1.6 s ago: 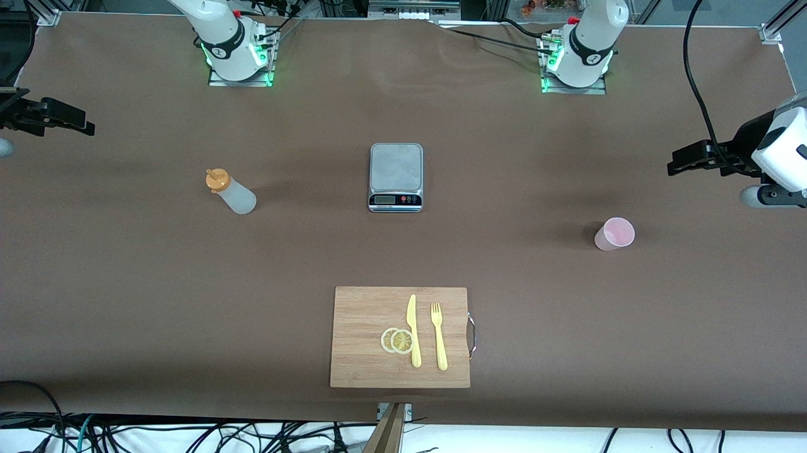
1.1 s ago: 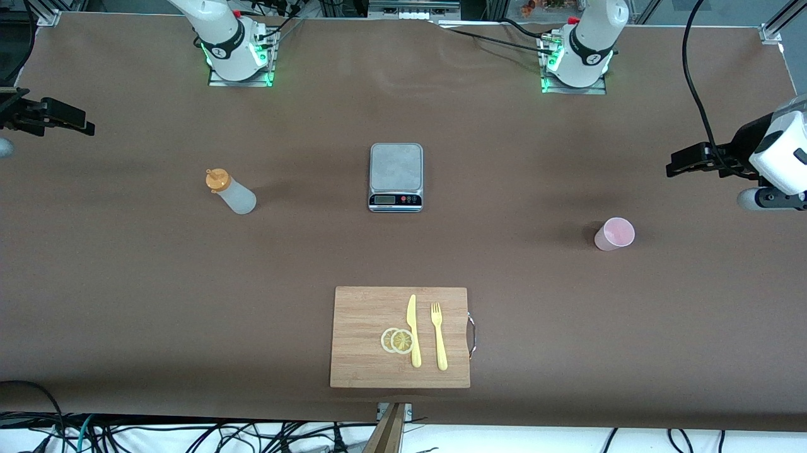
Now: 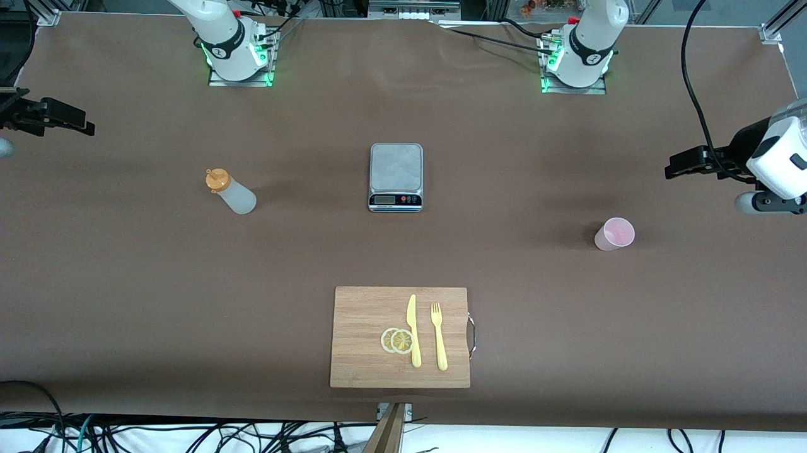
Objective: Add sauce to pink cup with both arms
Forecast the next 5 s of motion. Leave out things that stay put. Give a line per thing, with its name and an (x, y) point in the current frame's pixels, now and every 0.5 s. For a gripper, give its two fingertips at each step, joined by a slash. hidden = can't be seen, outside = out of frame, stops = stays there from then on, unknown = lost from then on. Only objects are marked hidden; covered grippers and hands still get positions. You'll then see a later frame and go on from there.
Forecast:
robot's left gripper: (668, 174)/(715, 173) (665, 198)/(708, 198) (652, 224)/(691, 225) (636, 236)/(670, 239) (629, 242)/(661, 245) (627, 242)/(656, 245) (629, 243)/(644, 244) (630, 242)/(643, 243) (619, 230)/(641, 232) (620, 229)/(635, 230) (620, 228)/(634, 230)

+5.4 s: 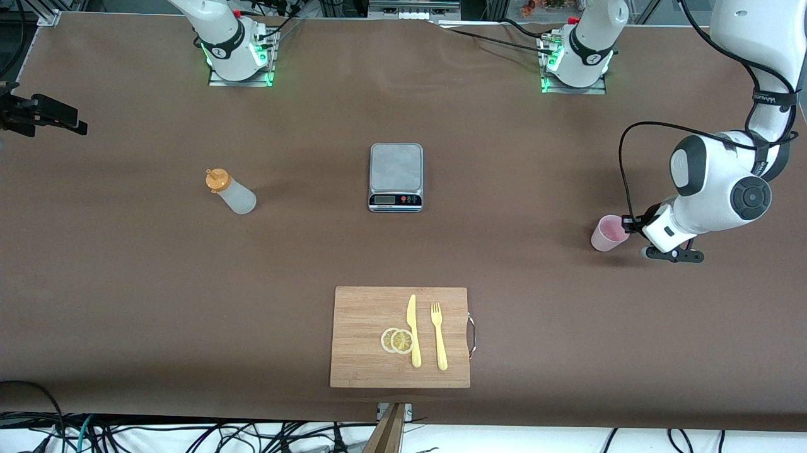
pink cup: (610, 233) (609, 233) (605, 233) (574, 226) (541, 220) (486, 196) (442, 177) (413, 167) (407, 169) (403, 170) (398, 164)
robot's left gripper: (626, 229)/(628, 229) (626, 229)/(627, 229) (622, 229)/(623, 229) (606, 224)/(606, 224) (559, 217)/(560, 217) (495, 193)/(496, 193) (452, 169)/(453, 169) (426, 159)/(427, 159) (424, 163)/(424, 163) (419, 162)/(420, 162) (411, 155)/(412, 155)

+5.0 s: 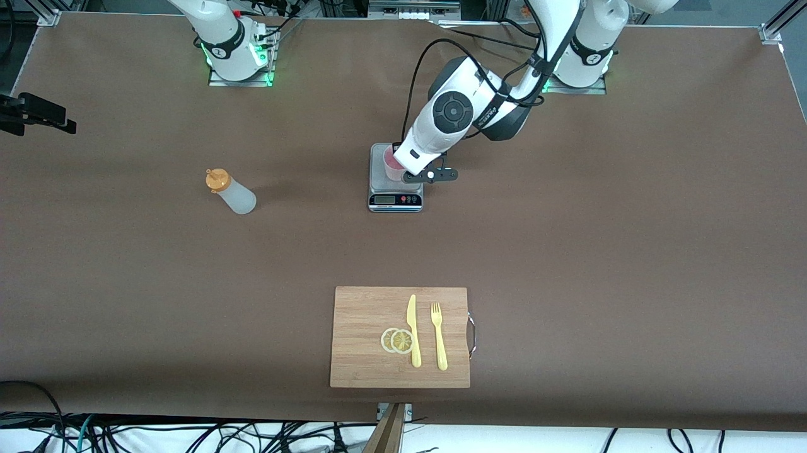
sauce bottle with orange cap: (232, 191) (232, 191) (232, 191) (232, 191) (232, 191) (232, 191) (232, 191) (232, 191) (233, 192) (234, 194) (248, 194)
robot's left gripper: (411, 154)/(412, 154) (411, 155)/(413, 155) (404, 156)/(421, 155) (397, 148)/(430, 146) (438, 168)/(476, 163) (547, 182)/(590, 179) (658, 180)/(702, 176) (672, 172)/(720, 171) stops
robot's right gripper: (25, 130)/(73, 129) (41, 135)/(87, 132) (46, 136)/(93, 132) (47, 139)/(93, 125) (64, 170)/(100, 141) (105, 189)/(126, 153) (145, 198)/(156, 161) (198, 209)/(202, 175) (229, 207)/(229, 175) (244, 201)/(242, 183) (263, 204)/(259, 185)

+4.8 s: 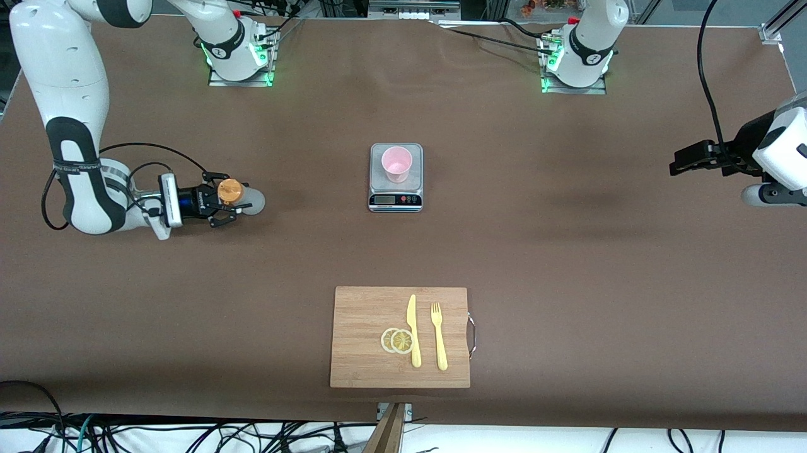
sauce bottle with orange cap: (241, 196) (261, 191) (291, 178) (309, 167) (327, 157) (337, 154) stops
robot's right gripper: (252, 204)/(249, 185) (277, 199)/(271, 180) (298, 188)/(294, 167) (320, 176)/(320, 161) (334, 167)/(336, 154) (338, 164)/(340, 152) stops

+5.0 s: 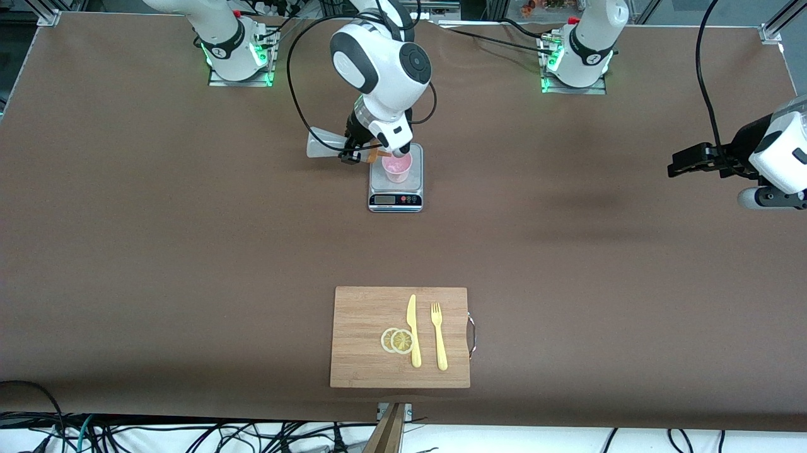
sauce bottle with orange cap: (342, 148) (343, 151) (327, 158) (311, 164) (267, 175) (244, 188) (242, 197) stops
robot's right gripper: (341, 159)/(342, 148) (347, 161)/(349, 150) (337, 171)/(338, 158) (317, 175)/(316, 161) (275, 181)/(271, 167) (255, 189)/(251, 177) (252, 200)/(247, 187) (247, 207)/(233, 177) (200, 211)/(187, 177) (160, 205)/(150, 165) (132, 210)/(140, 170)

